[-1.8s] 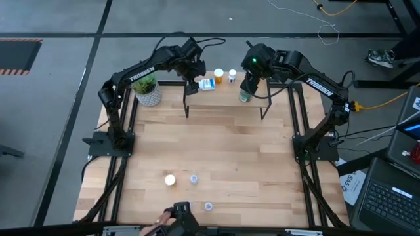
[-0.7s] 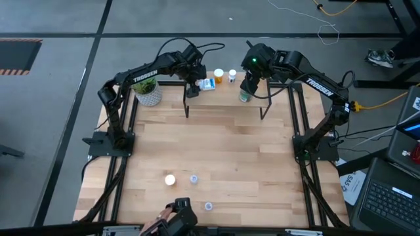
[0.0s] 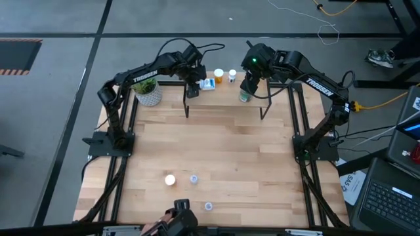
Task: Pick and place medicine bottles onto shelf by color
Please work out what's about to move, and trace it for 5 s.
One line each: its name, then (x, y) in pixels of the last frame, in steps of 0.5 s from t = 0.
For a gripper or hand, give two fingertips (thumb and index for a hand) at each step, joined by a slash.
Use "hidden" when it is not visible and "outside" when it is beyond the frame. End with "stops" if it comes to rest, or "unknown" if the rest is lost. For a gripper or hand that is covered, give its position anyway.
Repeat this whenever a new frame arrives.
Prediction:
white bottle with blue label: (206, 85) (201, 82) (198, 82) (195, 81) (194, 83) (195, 87) (197, 89) stops
hand on the left: (172, 221)/(169, 214) (162, 231)/(159, 222) outside outside outside outside outside outside outside outside outside
robot's left gripper: (200, 82)/(201, 89) (193, 77)/(193, 84) (194, 74)/(191, 80) (194, 73)/(189, 77) (195, 75)/(188, 77) (200, 80)/(193, 81) (201, 82)/(193, 83) (203, 82)/(194, 84) (205, 77)/(196, 79) (203, 67)/(195, 72) (173, 41)/(176, 50)
robot's right gripper: (247, 74)/(252, 66) (247, 74)/(252, 67) (247, 74)/(252, 67) (256, 78)/(261, 70) (280, 72)/(288, 65) (283, 71)/(290, 65) (283, 71)/(290, 64) (283, 71)/(290, 64) (283, 71)/(290, 64) (283, 71)/(290, 64) (279, 75)/(285, 69)

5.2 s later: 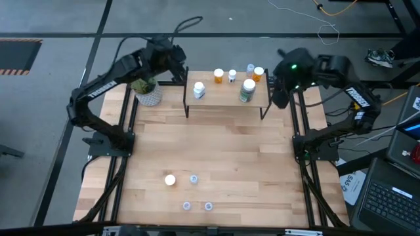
green bottle with white cap: (247, 91) (247, 91) (245, 87) (244, 82) (242, 79) stops
hand on the left: outside (109, 225)/(106, 213) (108, 212)/(101, 206) (109, 212)/(102, 207) (109, 212)/(102, 207) (109, 212)/(102, 208) (109, 212)/(102, 208) outside outside outside outside
robot's left gripper: (178, 50)/(183, 60) (164, 40)/(170, 49) (159, 38)/(166, 46) (161, 39)/(167, 46) (160, 39)/(167, 47) (160, 41)/(166, 48) (160, 43)/(166, 51) (181, 96)/(181, 102) (166, 150)/(162, 159) (159, 163)/(158, 174) (174, 187)/(173, 198)
robot's right gripper: (270, 92)/(274, 85) (252, 103)/(258, 97) (245, 96)/(252, 91) (246, 88)/(253, 85) (244, 82)/(251, 78) (233, 104)/(238, 99) (214, 149)/(216, 142) (210, 196)/(211, 187) (218, 220)/(219, 211) (216, 215)/(215, 205) (211, 211)/(210, 202)

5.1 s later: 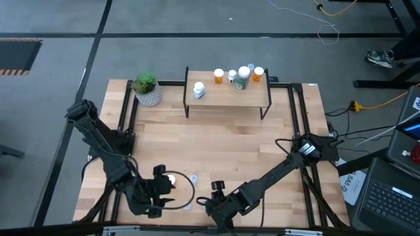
robot's right gripper: (211, 213)/(210, 203) (208, 214)/(206, 205) (208, 213)/(206, 204) (209, 212)/(207, 203) (206, 199)/(206, 193) (222, 162)/(224, 156) (247, 101)/(252, 96) (243, 91)/(247, 88) (240, 94)/(247, 89) (232, 92)/(240, 87) (224, 133)/(228, 124)

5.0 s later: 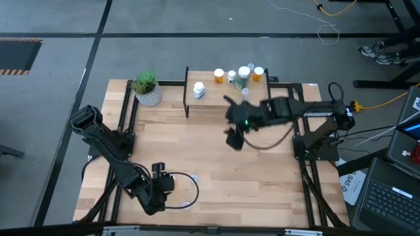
orange bottle with white cap: hidden hidden hidden hidden hidden hidden hidden (198, 111) (193, 75) stops
hand on the left: outside outside outside outside outside outside outside outside (154, 225)/(150, 217) (159, 217)/(154, 210) (164, 213)/(159, 206)
robot's left gripper: (172, 183)/(172, 193) (171, 173)/(172, 185) (171, 172)/(173, 186) (172, 173)/(174, 186) (172, 174)/(174, 185) (172, 174)/(173, 183) (185, 145)/(186, 154) (200, 94)/(201, 104) (192, 62)/(195, 70) (191, 63)/(193, 71) (193, 68)/(195, 75)
robot's right gripper: (224, 133)/(228, 124) (226, 168)/(227, 157) (224, 174)/(225, 164) (223, 175)/(225, 164) (223, 175)/(225, 164) (223, 175)/(225, 164) (234, 181)/(236, 170) (244, 178)/(247, 167) (241, 177)/(246, 167) (237, 184)/(242, 175) (232, 187)/(237, 178)

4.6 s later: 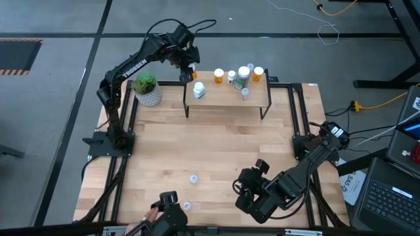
orange bottle with white cap: (192, 72) (194, 75) (197, 77) (203, 79) (207, 81) stops
hand on the left: (160, 215)/(155, 208) (165, 213)/(160, 205) (168, 212)/(164, 204) (169, 212)/(165, 204) (169, 213)/(164, 205) (167, 215)/(163, 206) (164, 221)/(160, 213) (159, 233)/(156, 225) outside outside outside
robot's left gripper: (191, 64)/(193, 72) (194, 68)/(195, 76) (195, 69)/(196, 77) (196, 70)/(197, 77) (195, 69)/(196, 76) (197, 60)/(198, 68) (194, 64)/(195, 72) (189, 80)/(188, 88) (193, 96)/(192, 101) (200, 99)/(200, 100) (201, 97)/(201, 97)

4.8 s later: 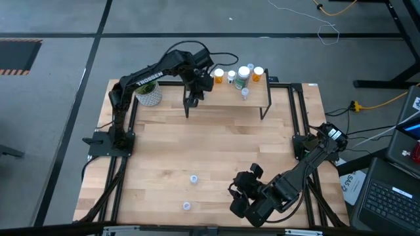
hand on the left: outside outside (165, 232)/(161, 224) (158, 232)/(154, 224) (151, 233)/(147, 225) outside outside outside outside (171, 210)/(167, 200) (190, 204)/(185, 195)
hand on the right: outside outside outside outside outside outside outside outside (261, 223)/(268, 220) (300, 226)/(308, 225) outside
robot's left gripper: (203, 99)/(203, 99) (200, 90)/(200, 90) (196, 85)/(196, 85) (191, 80)/(191, 80) (183, 75)/(183, 75) (181, 72)/(181, 72) (174, 68)/(174, 68) (172, 63)/(172, 63) (176, 60)/(176, 60) (204, 57)/(204, 58) (211, 59)/(212, 64)
robot's right gripper: (229, 190)/(234, 180) (229, 190)/(234, 180) (229, 190)/(234, 180) (229, 190)/(234, 180) (229, 190)/(234, 181) (222, 173)/(228, 165) (213, 148)/(217, 138) (215, 87)/(220, 79) (219, 56)/(225, 49) (248, 33)/(257, 27) (290, 40)/(300, 35)

